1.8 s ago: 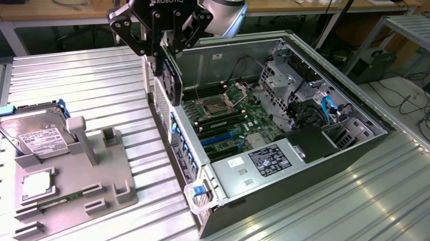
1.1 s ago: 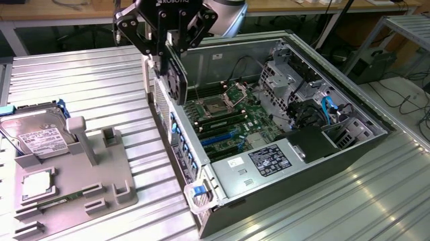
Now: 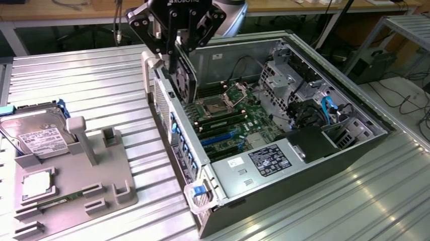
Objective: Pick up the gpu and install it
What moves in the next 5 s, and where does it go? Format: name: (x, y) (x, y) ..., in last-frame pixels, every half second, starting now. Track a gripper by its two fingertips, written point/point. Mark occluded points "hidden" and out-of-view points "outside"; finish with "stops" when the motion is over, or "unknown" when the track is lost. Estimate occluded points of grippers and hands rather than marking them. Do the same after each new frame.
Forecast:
graphics card with black fan: (181, 69) (186, 68) (191, 67) (195, 67) (199, 66) (203, 66) (207, 65) (210, 65) (214, 64) (218, 63) (220, 63)
gripper: (181, 68)/(171, 70) (186, 68)/(175, 70) (190, 67)/(180, 69) (194, 66)/(184, 68) (198, 66)/(189, 68) (203, 65)/(193, 67) (206, 64)/(196, 66) (209, 64)/(200, 66) (213, 63)/(204, 65) (216, 63)/(207, 65) (219, 62)/(210, 64)

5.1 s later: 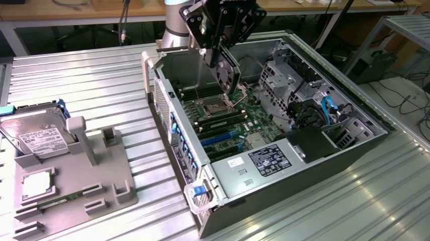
graphics card with black fan: (221, 63) (224, 62) (227, 62) (230, 62) (233, 61) (236, 60) (239, 60) (241, 60) (243, 59) (246, 59) (248, 59)
gripper: (219, 62)/(210, 64) (222, 62)/(213, 64) (225, 61)/(216, 63) (228, 61)/(219, 63) (231, 61)/(222, 62) (234, 60)/(225, 62) (236, 60)/(228, 61) (238, 59)/(230, 61) (241, 59)/(233, 61) (244, 59)/(236, 60) (246, 58)/(238, 60)

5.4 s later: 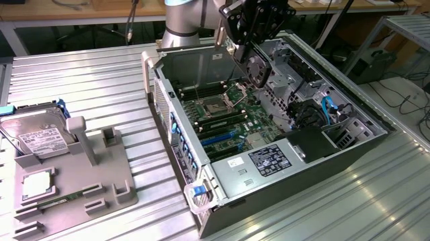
graphics card with black fan: (250, 58) (253, 58) (256, 57) (260, 57) (264, 56) stops
gripper: (248, 58)/(240, 59) (251, 57)/(243, 59) (255, 57)/(247, 59) (258, 57)/(250, 58) (263, 57)/(256, 58) (267, 57)/(260, 58) stops

